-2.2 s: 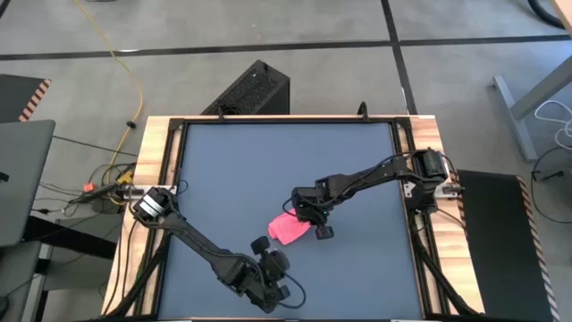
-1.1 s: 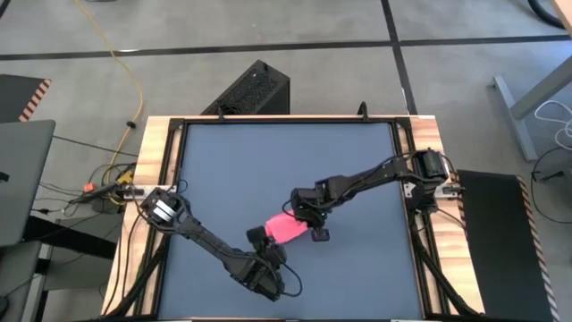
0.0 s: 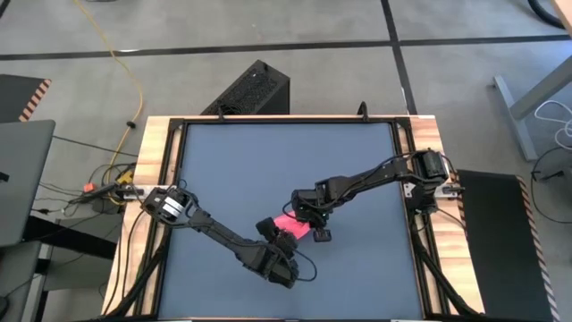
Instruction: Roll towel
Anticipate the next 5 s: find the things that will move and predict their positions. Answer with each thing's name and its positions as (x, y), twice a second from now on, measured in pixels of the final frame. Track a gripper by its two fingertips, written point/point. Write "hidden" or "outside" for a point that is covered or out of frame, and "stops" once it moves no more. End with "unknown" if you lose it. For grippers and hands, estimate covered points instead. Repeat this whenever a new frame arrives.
pink towel: (290, 227) (290, 228) (289, 227) (289, 227) (291, 230) (297, 232) (302, 234) (304, 234) (305, 232) (305, 230) (306, 227)
robot's left gripper: (287, 231)/(292, 240) (287, 241)/(291, 252) (284, 233)/(289, 243) (286, 236)/(289, 241) (289, 242)/(289, 242) (296, 249)/(296, 249) (296, 247)/(296, 247) (293, 245)/(293, 245) (295, 242)/(295, 242) (294, 235)/(294, 235) (295, 222)/(295, 222)
robot's right gripper: (310, 227)/(310, 226) (309, 227)/(309, 226) (308, 227)/(308, 226) (308, 227)/(308, 226) (310, 227)/(310, 226) (319, 232)/(319, 231) (321, 235)/(321, 234) (321, 236)/(321, 236) stops

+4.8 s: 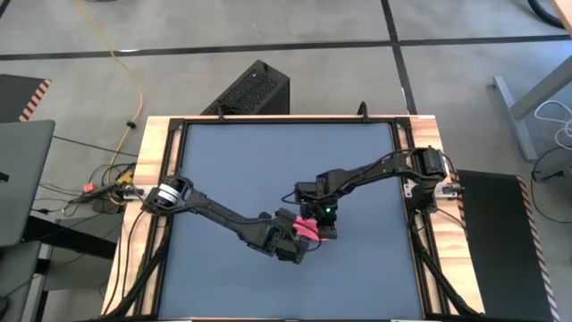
pink towel: (306, 229) (307, 225) (308, 221) (309, 217) (310, 215) (311, 215) (314, 214) (317, 212) (317, 210) (316, 205) (315, 202)
robot's left gripper: (293, 226)/(293, 226) (297, 223)/(297, 223) (298, 219)/(298, 219) (299, 218)/(299, 218) (299, 213)/(299, 213) (298, 212)/(298, 212) (302, 216)/(302, 216) (305, 219)/(305, 219) (306, 214)/(306, 214) (310, 210)/(310, 210) (310, 211)/(310, 211)
robot's right gripper: (322, 238)/(322, 237) (323, 240)/(323, 239) (324, 229)/(324, 226) (321, 225)/(319, 218) (311, 214)/(309, 201) (311, 214)/(310, 211) (312, 211)/(312, 211) (324, 217)/(324, 217) (322, 217)/(322, 216) (324, 213)/(324, 213) (321, 207)/(321, 207)

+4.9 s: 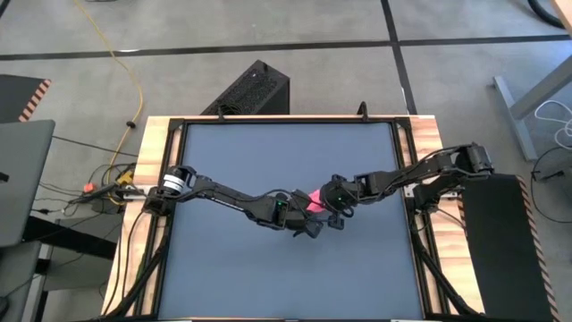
robot's left gripper: (310, 211)/(310, 211) (309, 210)/(309, 210) (309, 207)/(309, 207) (307, 203)/(307, 203) (306, 205)/(306, 205) (309, 201)/(309, 201) (310, 201)/(310, 201) (300, 201)/(300, 201) (300, 202)/(300, 202) (301, 205)/(301, 205) (303, 212)/(303, 212)
robot's right gripper: (321, 207)/(321, 207) (320, 205)/(320, 204) (317, 200)/(317, 199) (315, 192)/(315, 192) (316, 188)/(316, 188) (316, 196)/(316, 195) (315, 196)/(315, 195) (321, 200)/(321, 200) (317, 197)/(317, 195) (320, 221)/(320, 216) (315, 213)/(314, 200)

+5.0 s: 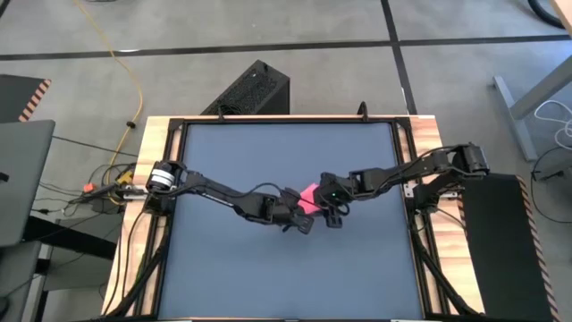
pink towel: (310, 199) (311, 203) (313, 206) (314, 211) (316, 221) (315, 221) (312, 222) (312, 220) (308, 218) stops
robot's left gripper: (303, 212)/(303, 212) (305, 213)/(305, 213) (306, 216)/(306, 216) (306, 220)/(306, 220) (300, 231)/(300, 231) (299, 228)/(299, 228) (294, 231)/(294, 231) (298, 230)/(298, 230) (296, 229)/(298, 229) (296, 227)/(296, 227) (301, 226)/(301, 226)
robot's right gripper: (315, 213)/(314, 200) (318, 210)/(317, 200) (321, 205)/(321, 202) (324, 215)/(324, 214) (330, 218)/(330, 218) (330, 217)/(331, 216) (328, 225)/(328, 224) (326, 217)/(326, 216) (321, 209)/(322, 201) (321, 209)/(319, 198) (317, 222)/(314, 214)

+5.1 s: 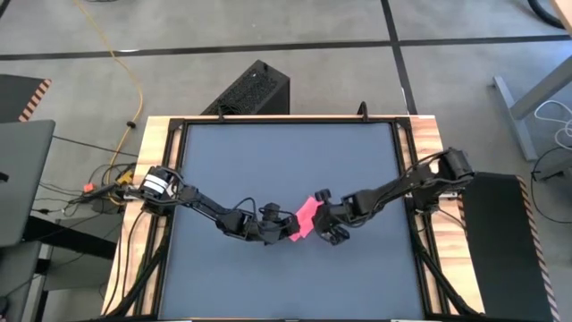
pink towel: (306, 217) (306, 218) (312, 221) (318, 229) (323, 235) (317, 235) (314, 238) (312, 237) (311, 234) stops
robot's left gripper: (301, 226)/(301, 226) (305, 231)/(305, 231) (303, 239)/(303, 239) (310, 232)/(310, 232) (315, 238)/(315, 238) (315, 241)/(315, 241) (309, 244)/(309, 244) (309, 244)/(309, 244) (304, 242)/(304, 242) (301, 237)/(306, 245) (294, 235)/(299, 243)
robot's right gripper: (317, 223)/(315, 216) (314, 222)/(312, 216) (325, 217)/(325, 217) (330, 226)/(330, 225) (330, 242)/(330, 241) (321, 240)/(321, 239) (320, 245)/(320, 242) (320, 248)/(319, 238) (319, 234)/(318, 222) (324, 229)/(324, 216) (324, 229)/(324, 216)

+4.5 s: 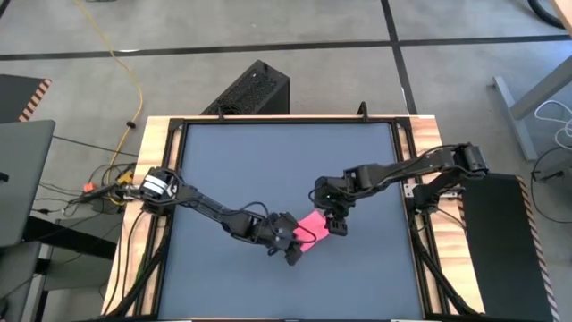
pink towel: (309, 231) (308, 230) (308, 229) (309, 233) (312, 238) (312, 240) (313, 242) (310, 242) (309, 241) (291, 235) (289, 235)
robot's left gripper: (301, 237)/(306, 245) (294, 235)/(299, 243) (292, 236)/(296, 241) (293, 236)/(293, 236) (304, 245)/(307, 250) (309, 225)/(316, 234) (314, 237)/(320, 245) (307, 238)/(311, 242) (308, 240)/(308, 240) (304, 228)/(304, 228) (284, 220)/(284, 220)
robot's right gripper: (324, 229)/(324, 216) (324, 229)/(324, 216) (323, 228)/(323, 214) (324, 228)/(323, 214) (326, 226)/(326, 212) (339, 224)/(339, 210) (350, 210)/(351, 195) (351, 201)/(354, 186) (351, 199)/(354, 185) (352, 194)/(355, 180) (352, 192)/(355, 178)

